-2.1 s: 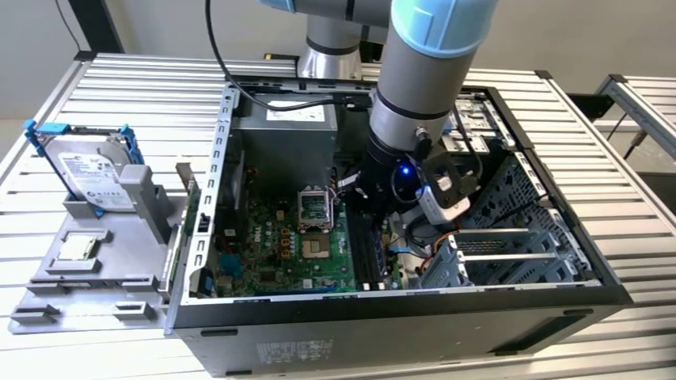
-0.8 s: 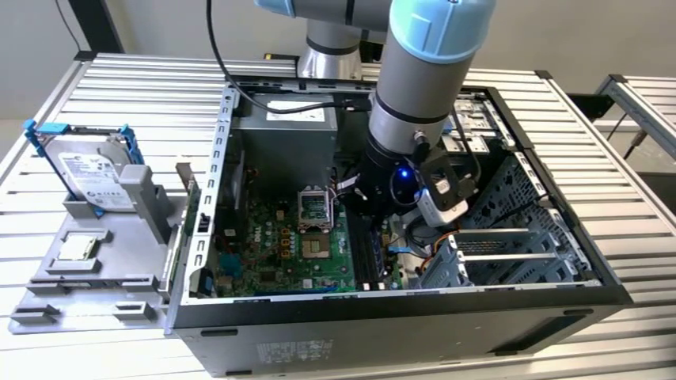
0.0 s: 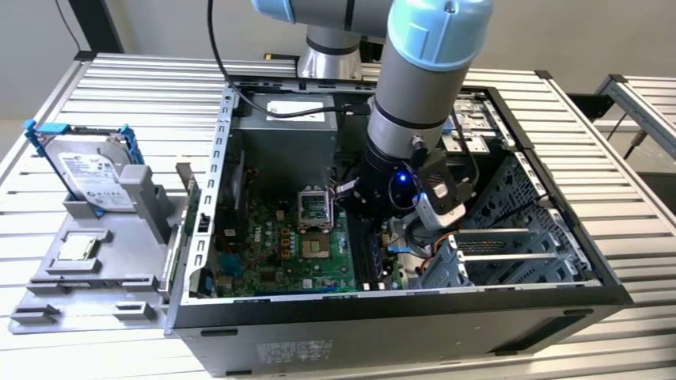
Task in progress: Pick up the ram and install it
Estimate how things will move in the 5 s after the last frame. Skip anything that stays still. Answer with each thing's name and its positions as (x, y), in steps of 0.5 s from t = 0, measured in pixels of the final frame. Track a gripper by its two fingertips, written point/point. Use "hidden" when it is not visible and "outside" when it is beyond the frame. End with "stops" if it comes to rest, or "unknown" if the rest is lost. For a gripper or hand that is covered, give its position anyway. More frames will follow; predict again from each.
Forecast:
gripper: (372, 235)/(377, 235) (371, 235)/(378, 235) (370, 233)/(380, 233) (370, 226)/(383, 226) (369, 220)/(386, 220) (370, 217)/(387, 217) (371, 215)/(386, 215) (373, 214)/(385, 214) (375, 212)/(385, 212) stops

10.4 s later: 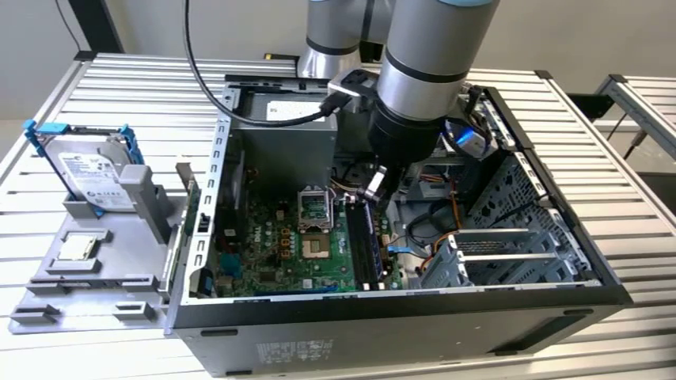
gripper: (380, 210)/(382, 207) (380, 211)/(382, 208) (380, 212)/(382, 209) (380, 213)/(382, 210) (380, 214)/(381, 211) (380, 216)/(381, 212) (380, 217)/(380, 214) (380, 219)/(380, 215) (379, 221)/(379, 217) (379, 224)/(379, 219) (378, 228)/(378, 224)

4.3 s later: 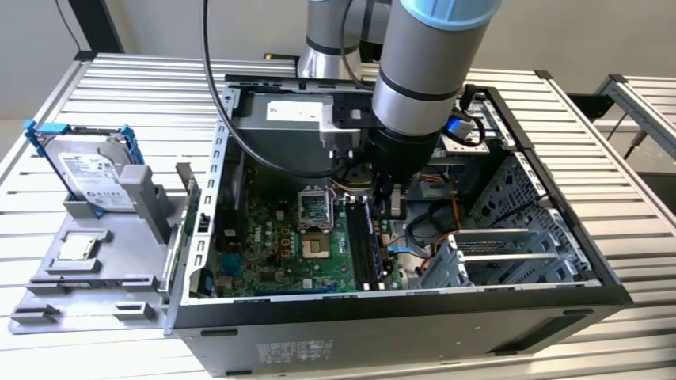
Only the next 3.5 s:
gripper: (379, 222)/(379, 217) (378, 226)/(378, 222) (377, 231)/(377, 227) (376, 234)/(376, 230) (375, 236)/(375, 232) (377, 229)/(377, 225) (381, 216)/(381, 212) (383, 207)/(383, 203)

